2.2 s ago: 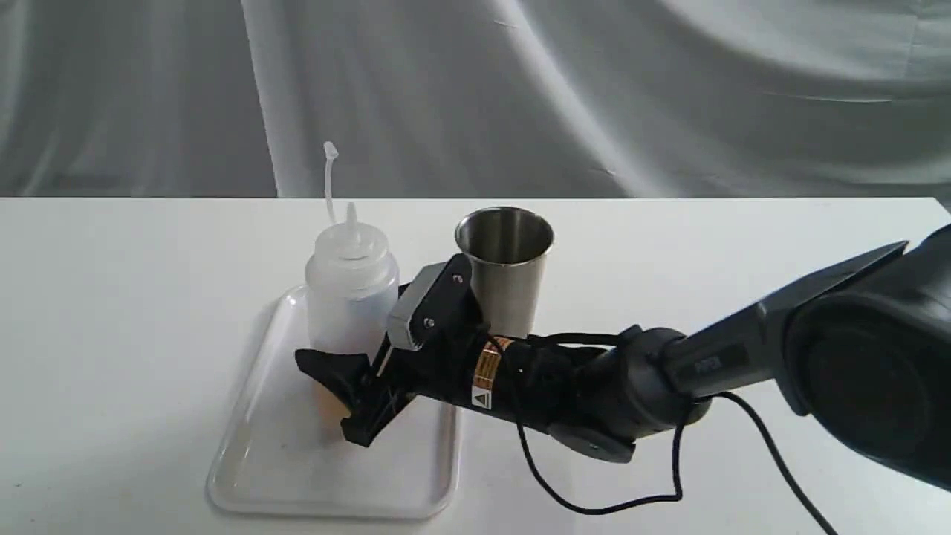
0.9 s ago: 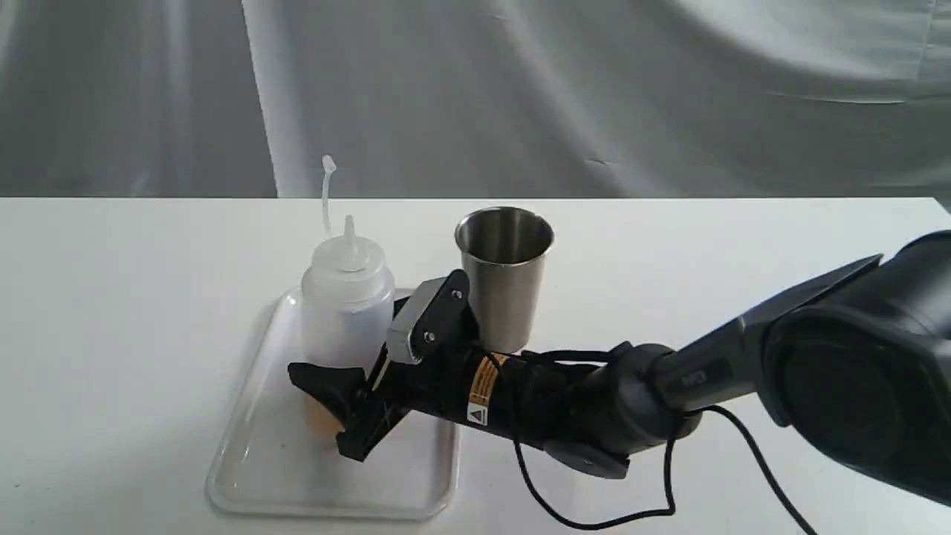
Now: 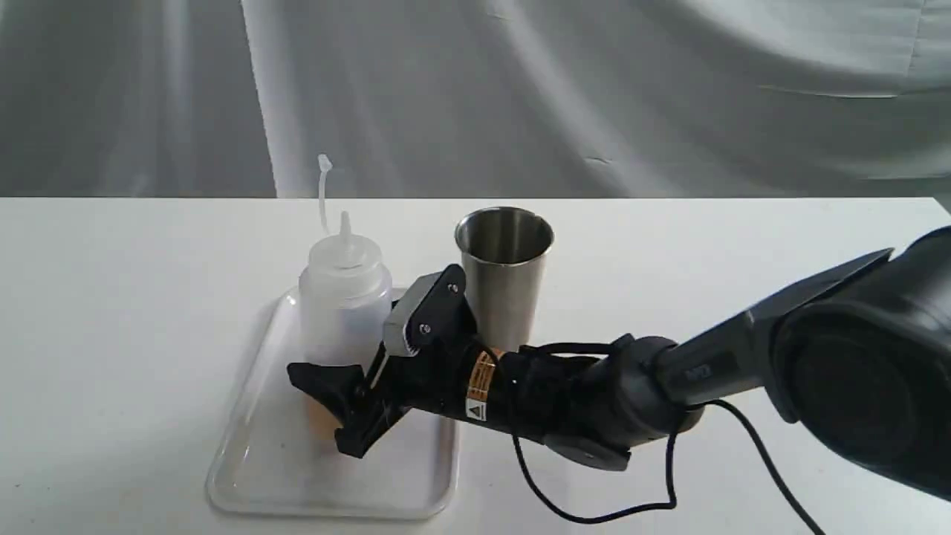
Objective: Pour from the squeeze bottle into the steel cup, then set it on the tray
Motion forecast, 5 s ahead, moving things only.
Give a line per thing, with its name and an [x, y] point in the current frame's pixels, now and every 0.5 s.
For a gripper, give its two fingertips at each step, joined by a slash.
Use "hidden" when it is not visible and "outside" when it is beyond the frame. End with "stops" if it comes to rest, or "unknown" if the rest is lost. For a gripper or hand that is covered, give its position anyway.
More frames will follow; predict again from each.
translucent squeeze bottle: [348, 334] [331, 345] stops
robot's right gripper: [296, 371]/[341, 320] [286, 385]/[343, 317] [277, 387]/[342, 306] [276, 390]/[342, 307] [270, 405]/[331, 313] [288, 420]/[351, 331] [317, 416]/[380, 328] [355, 434]/[416, 337] [371, 385]/[440, 270] [385, 273]/[473, 143] [483, 150]/[565, 41]

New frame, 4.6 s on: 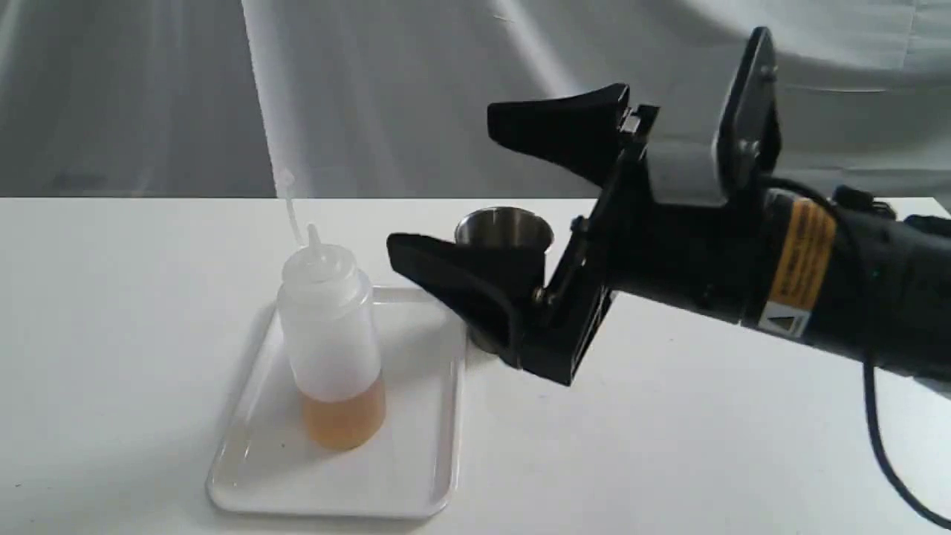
robot's right gripper: [394, 242]/[490, 116] [531, 103]/[577, 41] [759, 32]/[759, 32] [818, 295]/[818, 295] [815, 486]/[815, 486] [927, 435]/[927, 435] outside outside outside outside outside

